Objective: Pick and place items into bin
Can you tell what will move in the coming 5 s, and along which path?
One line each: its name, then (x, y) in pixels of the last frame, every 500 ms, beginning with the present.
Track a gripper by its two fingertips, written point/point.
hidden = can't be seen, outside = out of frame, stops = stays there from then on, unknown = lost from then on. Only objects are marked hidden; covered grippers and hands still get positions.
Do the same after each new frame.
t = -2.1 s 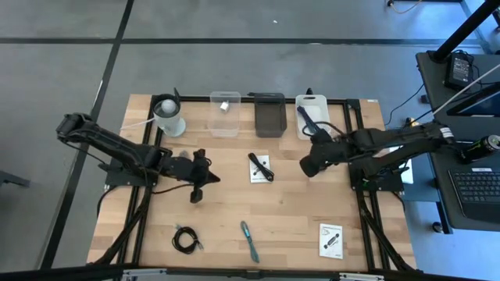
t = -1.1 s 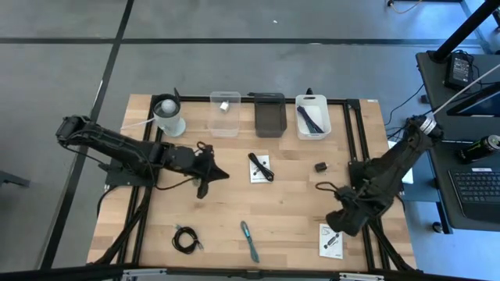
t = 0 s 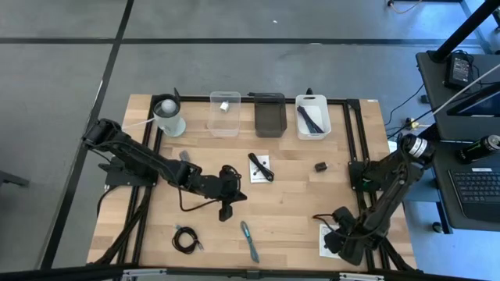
white booklet: (331, 241) (330, 241) (310, 230) (308, 224) (307, 221) (307, 221) (307, 221) (307, 221) (306, 222) stops
robot's left gripper: (247, 198)/(247, 198) (248, 194)/(248, 194) (250, 189)/(250, 189) (260, 189)/(260, 189) (288, 206)/(288, 206) (294, 210)/(294, 210) (297, 205)/(297, 206) (294, 211)/(296, 213) (293, 213)/(296, 216) (288, 217)/(292, 220) (289, 216)/(293, 218)
robot's right gripper: (343, 239)/(348, 236) (335, 245)/(339, 241) (315, 230)/(320, 227) (313, 218)/(317, 215) (327, 215)/(331, 211) (326, 233)/(328, 230) (325, 222)/(326, 221) (320, 219)/(322, 218) (316, 218)/(319, 217) (310, 219)/(314, 217) (308, 216)/(311, 215)

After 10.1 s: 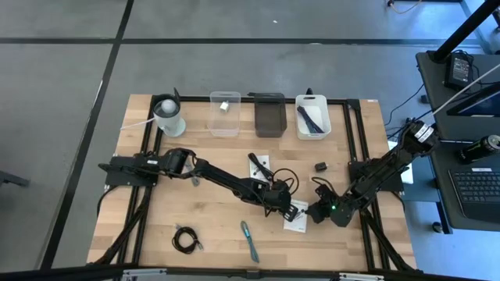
white booklet: (296, 216) (297, 219) (295, 222) (299, 211) (294, 183) (277, 143) (271, 111) (268, 108) (271, 112) stops
robot's left gripper: (288, 208)/(290, 210) (290, 201)/(292, 204) (284, 195)/(287, 198) (268, 183)/(270, 187) (248, 182)/(249, 182) (224, 162)/(225, 162) (222, 145)/(222, 146) (220, 136)/(220, 136) (220, 135)/(220, 136) (221, 138)/(221, 138) (222, 140)/(222, 140)
robot's right gripper: (304, 210)/(304, 210) (305, 212)/(305, 212) (303, 214)/(303, 214) (308, 203)/(308, 203) (304, 178)/(304, 178) (288, 138)/(288, 138) (280, 102)/(280, 102) (278, 100)/(278, 100) (277, 106)/(277, 106) stops

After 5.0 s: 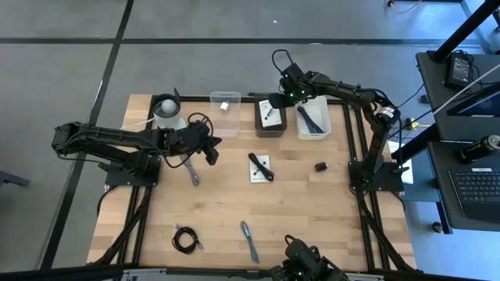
robot's left gripper: (222, 140)/(222, 140) (222, 141)/(222, 141) (222, 141)/(222, 141) (222, 141)/(222, 141) (224, 151)/(224, 151) (223, 160)/(223, 160) (216, 157)/(216, 157) (196, 165)/(199, 166) (191, 173)/(199, 172) (190, 180)/(198, 177) (194, 180)/(198, 179)
robot's right gripper: (278, 106)/(278, 106) (277, 105)/(280, 105) (282, 97)/(284, 96) (295, 106)/(296, 105) (308, 143)/(308, 143) (306, 181)/(306, 181) (318, 187)/(318, 187) stops

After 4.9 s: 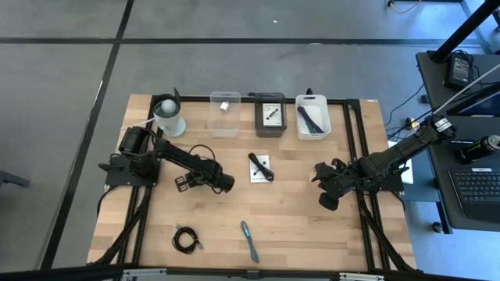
gray utility knife: (191, 169) (195, 169) (226, 146) (264, 133) (299, 130) (304, 107) (306, 105) (307, 97) (307, 95) (307, 96) (310, 93)
robot's left gripper: (193, 180)/(198, 178) (199, 181)/(200, 181) (224, 161)/(226, 161) (251, 142)/(252, 143) (283, 136)/(283, 137) (288, 119)/(288, 120) (291, 116)/(291, 117) (294, 110)/(294, 111) (294, 111)/(294, 112) (292, 108)/(293, 111) (290, 98)/(291, 103)
robot's right gripper: (319, 187)/(319, 187) (319, 187)/(319, 187) (318, 186)/(319, 186) (305, 178)/(306, 177) (299, 161)/(300, 160) (306, 131)/(307, 131) (308, 114)/(312, 110) (304, 103)/(309, 96) (300, 95)/(304, 90) stops

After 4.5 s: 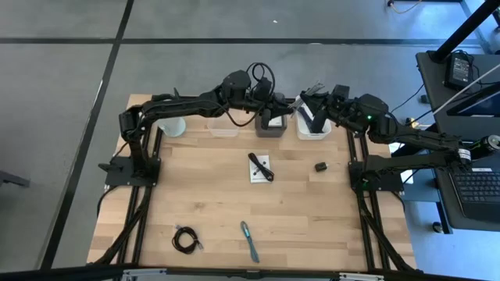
gray utility knife: (307, 96) (310, 93) (313, 92) (315, 99) (315, 108) (314, 115) (314, 119) stops
robot's left gripper: (292, 108)/(293, 111) (290, 98)/(291, 103) (275, 97)/(277, 102) (254, 109)/(257, 112) (242, 114)/(244, 117) (231, 116)/(232, 117) (229, 120)/(230, 121) (231, 122)/(231, 122) (229, 133)/(229, 133) stops
robot's right gripper: (301, 94)/(302, 92) (301, 94)/(302, 93) (313, 85)/(314, 84) (309, 93)/(310, 93) (312, 107)/(313, 106) (312, 112)/(314, 111) (311, 111)/(315, 108) (318, 93)/(323, 90) (317, 104)/(321, 102) (297, 138)/(301, 134) (283, 160)/(285, 156)

